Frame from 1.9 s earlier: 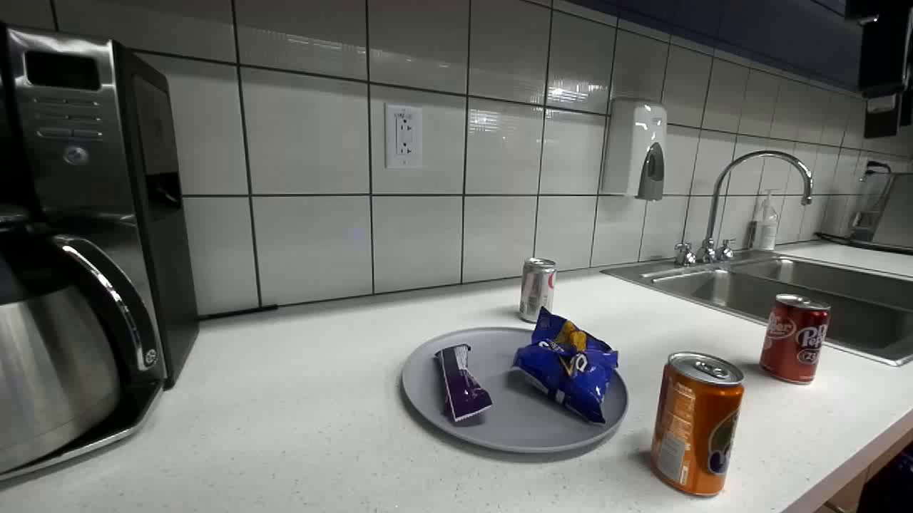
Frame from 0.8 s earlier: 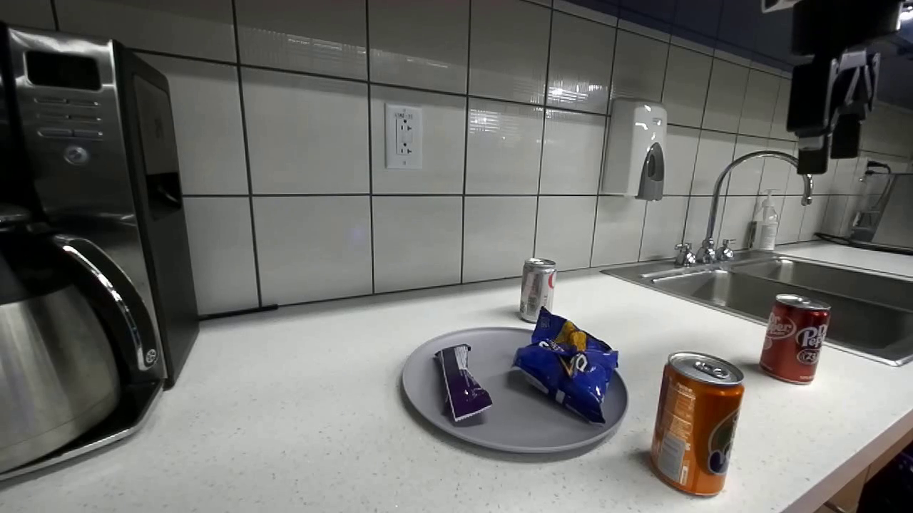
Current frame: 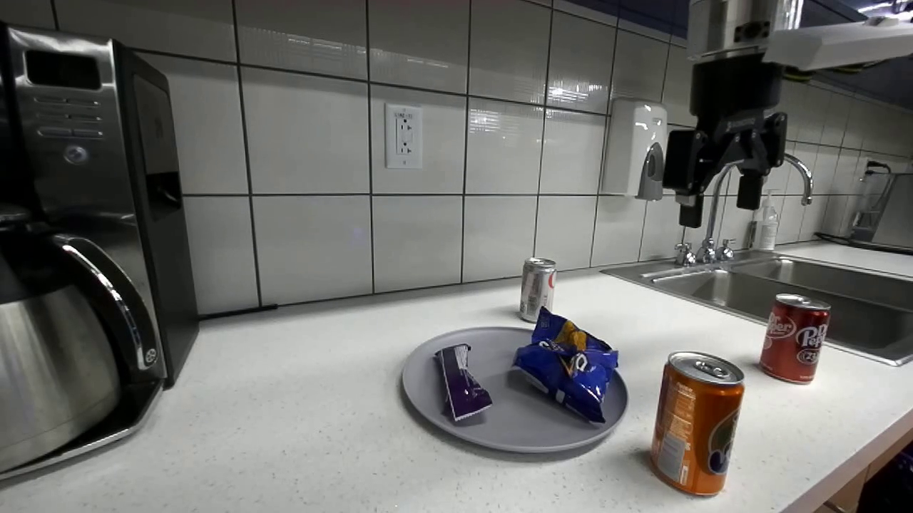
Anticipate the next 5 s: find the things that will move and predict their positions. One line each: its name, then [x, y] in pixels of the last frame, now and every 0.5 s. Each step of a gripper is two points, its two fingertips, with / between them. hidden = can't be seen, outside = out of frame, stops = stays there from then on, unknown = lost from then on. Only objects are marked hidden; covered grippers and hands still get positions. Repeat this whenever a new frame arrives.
blue chip bag: [568, 365] [568, 365] [568, 365] [568, 365] [568, 366] [570, 368] [578, 368] [579, 354] [589, 316] [623, 294] [662, 284]
gripper: [743, 208]/[694, 225] [685, 246]/[626, 260] [650, 280]/[587, 293] [630, 312]/[566, 327] [623, 328]/[560, 343] [608, 336]/[565, 346] [586, 344]/[580, 345] [583, 336]/[582, 336] [587, 293]/[586, 293] [626, 277]/[626, 277] [666, 269]/[666, 269]

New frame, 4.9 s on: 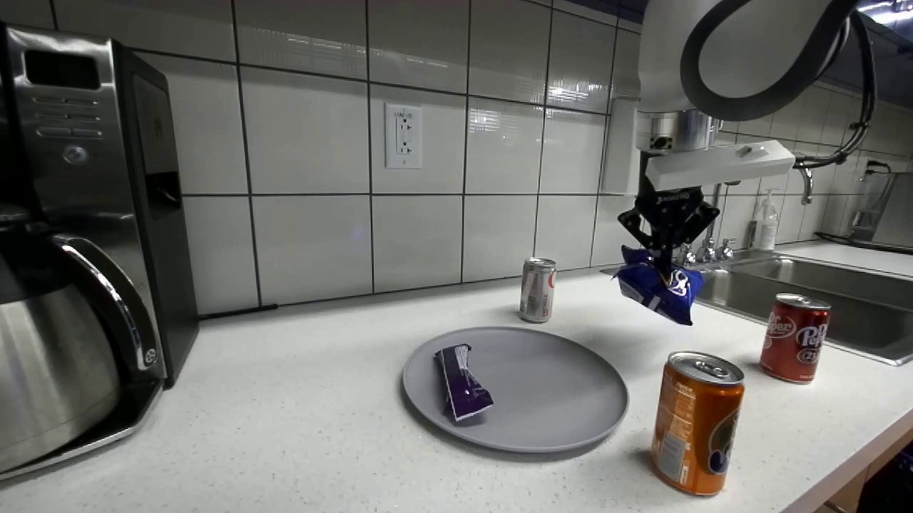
blue chip bag: [659, 285] [678, 278] [678, 288] [677, 300] [673, 309] [671, 319] stops
gripper: [662, 269]/[661, 269] [682, 262]/[682, 262] [685, 265]/[684, 266] [681, 284]/[680, 284] [675, 295]/[675, 295] [678, 297]/[663, 301] [682, 279]/[640, 289] [662, 262]/[612, 274] [629, 263]/[576, 274] [595, 269]/[538, 279] [567, 271]/[508, 281]

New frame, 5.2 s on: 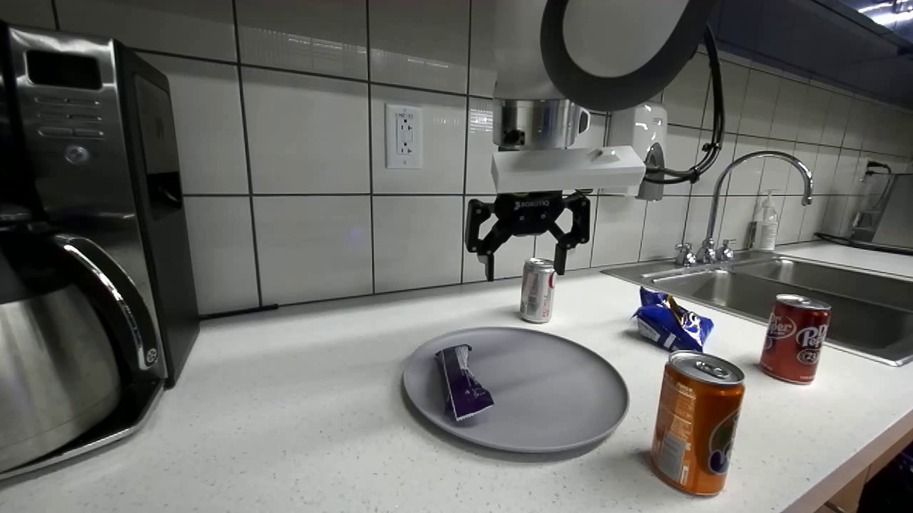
purple snack bar: [462, 382] [462, 382] [462, 382] [462, 382] [462, 382] [462, 382] [462, 382] [461, 381] [459, 378] [454, 365] [432, 351]
gripper: [554, 271]/[491, 278] [534, 282]/[467, 287] [524, 306]/[456, 309] [507, 313]/[435, 316] [507, 334]/[434, 338] [500, 351]/[427, 355] [495, 358]/[424, 363] [486, 367]/[431, 370] [470, 371]/[453, 373] [461, 363]/[449, 363] [439, 347]/[427, 348]

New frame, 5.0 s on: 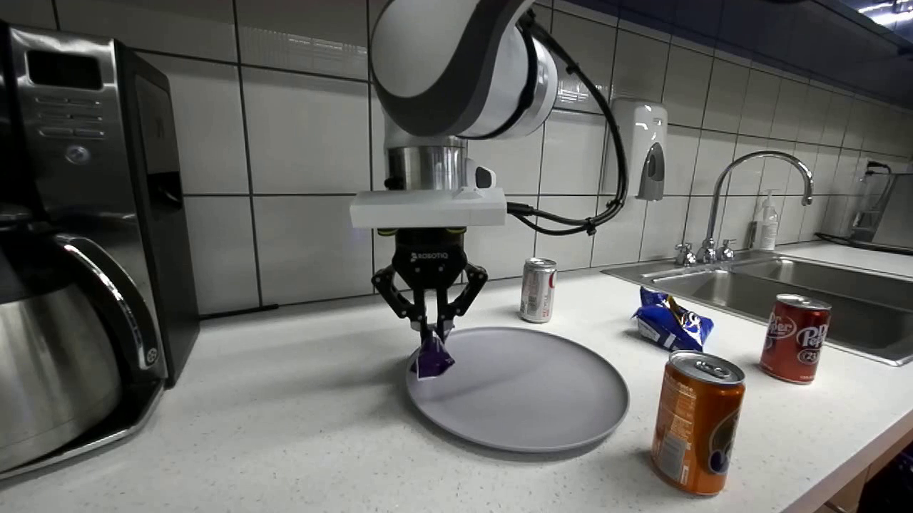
purple snack bar: [432, 351] [410, 348] [387, 346] [373, 349] [365, 355] stops
gripper: [439, 347]/[427, 348] [417, 334]/[406, 335] [393, 340]/[382, 342] [368, 346]/[357, 349] [370, 334]/[339, 340] [381, 306]/[317, 316] [391, 288]/[326, 299] [420, 281]/[351, 294] [482, 293]/[411, 310] [583, 299]/[513, 320] [659, 307]/[594, 332]

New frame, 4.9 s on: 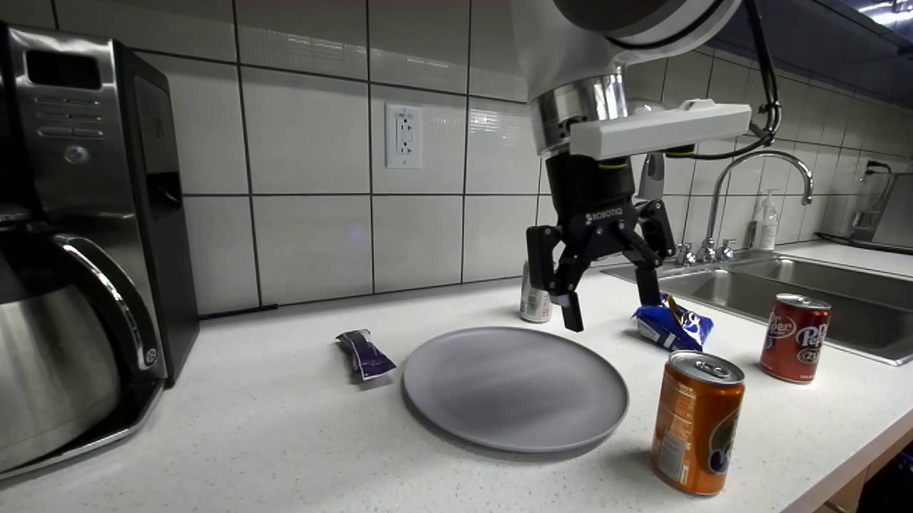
gripper: [644, 304]/[577, 329] [674, 312]/[611, 337] [674, 312]/[610, 337] [673, 314]/[609, 340] [667, 321]/[594, 349] [680, 333]/[602, 362] [704, 347]/[626, 379] [724, 356]/[646, 389] [721, 375]/[639, 404] [732, 386]/[646, 411] [726, 398]/[667, 414]

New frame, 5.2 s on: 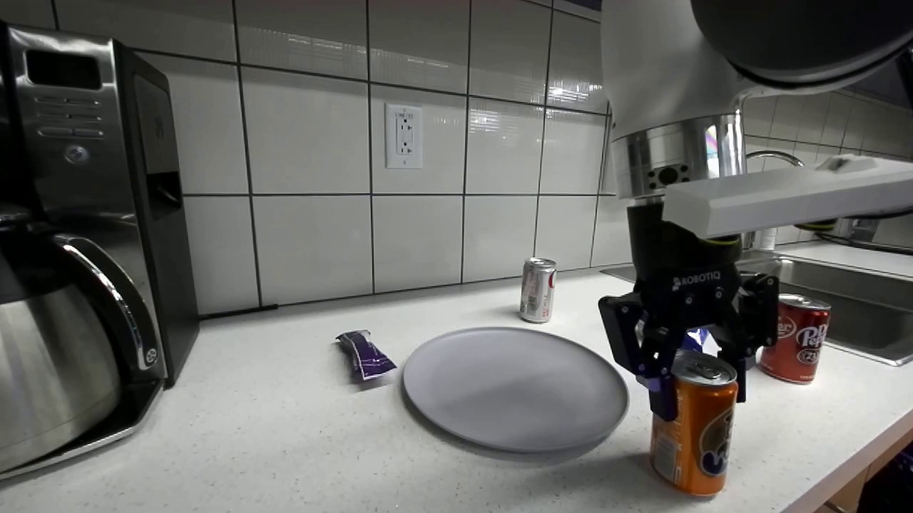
orange Fanta can: [693, 422] [680, 407] [643, 367] [583, 346] [521, 336] [473, 348] [456, 355] stops
gripper: [726, 397]/[667, 414] [714, 383]/[655, 399] [680, 349]/[622, 363] [613, 309]/[559, 321] [545, 316]/[496, 328] [498, 329]/[449, 342] [482, 336]/[435, 350] [489, 319]/[418, 338] [503, 302]/[433, 320] [536, 272]/[467, 286] [588, 257]/[523, 268]

